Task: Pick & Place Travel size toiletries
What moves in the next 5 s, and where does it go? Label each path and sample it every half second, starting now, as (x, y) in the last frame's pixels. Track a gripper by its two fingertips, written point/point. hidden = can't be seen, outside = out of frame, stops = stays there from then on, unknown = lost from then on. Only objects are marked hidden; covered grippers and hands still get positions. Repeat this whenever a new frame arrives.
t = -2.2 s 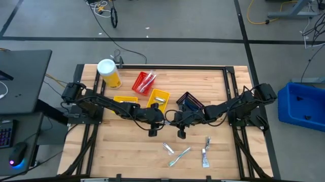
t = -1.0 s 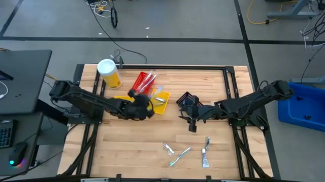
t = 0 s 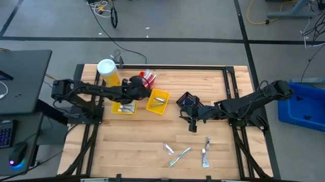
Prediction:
robot's left gripper: (142, 82)/(143, 82) (143, 83)/(144, 83) (142, 83)/(145, 84) (142, 83)/(145, 85) (142, 84)/(144, 85) (142, 82)/(142, 82) (142, 83)/(143, 84) (138, 83)/(141, 85) (140, 83)/(144, 86) (145, 87)/(148, 90) (150, 101)/(152, 106)
robot's right gripper: (179, 116)/(180, 111) (179, 117)/(180, 112) (179, 117)/(180, 112) (179, 117)/(180, 112) (179, 117)/(180, 112) (179, 117)/(180, 112) (179, 117)/(180, 112) (179, 117)/(180, 112) (179, 117)/(180, 112) (182, 123)/(182, 117) (184, 138)/(183, 131)

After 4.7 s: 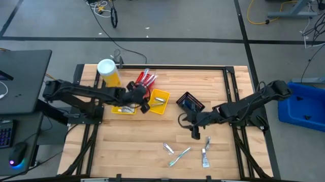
silver nail clipper: (168, 149) (168, 149) (168, 149) (168, 149) (168, 149) (168, 148) (166, 138) (161, 115) (159, 101) stops
robot's left gripper: (147, 92)/(150, 96) (150, 105)/(152, 110) (152, 108)/(154, 113) (154, 115)/(155, 120) (154, 116)/(155, 121) (155, 117)/(156, 123) (154, 121)/(155, 126) (154, 120)/(155, 125) stops
robot's right gripper: (182, 127)/(182, 120) (183, 141)/(183, 135) (177, 144)/(177, 138) (168, 144)/(168, 138) (167, 148)/(167, 143) (168, 147)/(169, 142) (167, 141)/(167, 140) (160, 110)/(160, 109) (158, 102)/(159, 101) (158, 104)/(160, 99) (157, 113)/(158, 107)

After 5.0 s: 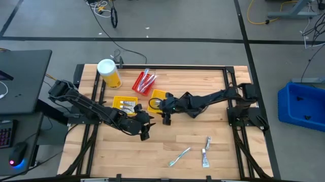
robot's left gripper: (154, 118)/(155, 123) (154, 116)/(156, 122) (154, 116)/(156, 122) (154, 116)/(156, 122) (154, 111)/(156, 117) (159, 90)/(162, 95) (160, 87)/(163, 91) (161, 89)/(164, 94) stops
robot's right gripper: (157, 113)/(158, 107) (171, 129)/(169, 124) (187, 137)/(187, 132) (201, 148)/(204, 144) (205, 155)/(209, 153) (201, 158)/(206, 156) (205, 157)/(210, 156) (202, 157)/(207, 155) (205, 154)/(210, 153) (204, 153)/(209, 151) (204, 152)/(207, 151)

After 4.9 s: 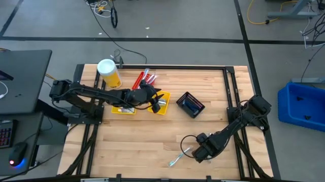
small toothpaste tube: (206, 155) hidden hidden (170, 115) (168, 115) (166, 116) (164, 113) (162, 112) (160, 112) (158, 112) hidden
robot's left gripper: (161, 90)/(164, 94) (162, 91)/(164, 96) (164, 101)/(166, 105) (163, 114)/(164, 119) (163, 117)/(163, 122) (162, 114)/(163, 119) (163, 114)/(164, 119) (166, 113)/(166, 118) (166, 115)/(166, 115) (159, 113)/(159, 113) (137, 105)/(138, 106)
robot's right gripper: (204, 152)/(208, 150) (195, 148)/(197, 146) (181, 124)/(183, 122) (170, 113)/(171, 110) (162, 119)/(162, 115) (161, 117)/(161, 114) (159, 114)/(160, 111) (159, 113)/(159, 110) (159, 114)/(159, 110) (168, 113)/(170, 106) (175, 115)/(177, 109)

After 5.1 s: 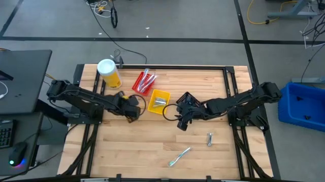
wrapped green-bristled toothbrush: (179, 157) (179, 157) (179, 157) (179, 157) (179, 157) (179, 157) (179, 158) (177, 158) (174, 151) (170, 138) (168, 130)
robot's left gripper: (132, 105)/(132, 106) (121, 106)/(121, 107) (118, 105)/(119, 108) (121, 105)/(123, 110) (133, 104)/(135, 108) (142, 109)/(143, 114) stops
robot's right gripper: (175, 115)/(178, 110) (176, 123)/(177, 117) (181, 133)/(181, 128) (182, 142)/(181, 137) (185, 147)/(183, 143) (184, 152)/(183, 148) (186, 154)/(184, 150) (182, 156)/(180, 153) (181, 154)/(180, 153) (176, 138)/(176, 137) (175, 115)/(175, 114)

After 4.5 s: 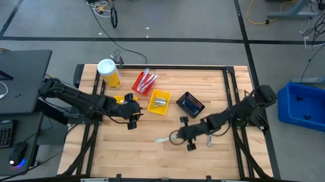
wrapped green-bristled toothbrush: (170, 138) (168, 130) (166, 121) (165, 113) (163, 112) (162, 109) (161, 105) (159, 101) (152, 88) (145, 75) (146, 75)
robot's left gripper: (143, 109)/(143, 114) (143, 109)/(144, 113) (156, 109)/(156, 115) (165, 110)/(166, 116) (165, 109)/(165, 115) (165, 113)/(165, 114) (165, 112)/(165, 113) (162, 99)/(162, 100) (152, 80)/(152, 80) (146, 78)/(147, 79) (147, 78)/(148, 79)
robot's right gripper: (176, 138)/(176, 137) (175, 115)/(175, 114) (173, 113)/(173, 112) (173, 113)/(173, 112) (170, 112)/(170, 111) (170, 112)/(170, 111) (171, 111)/(171, 107) (180, 107)/(181, 101) (181, 108)/(182, 103) stops

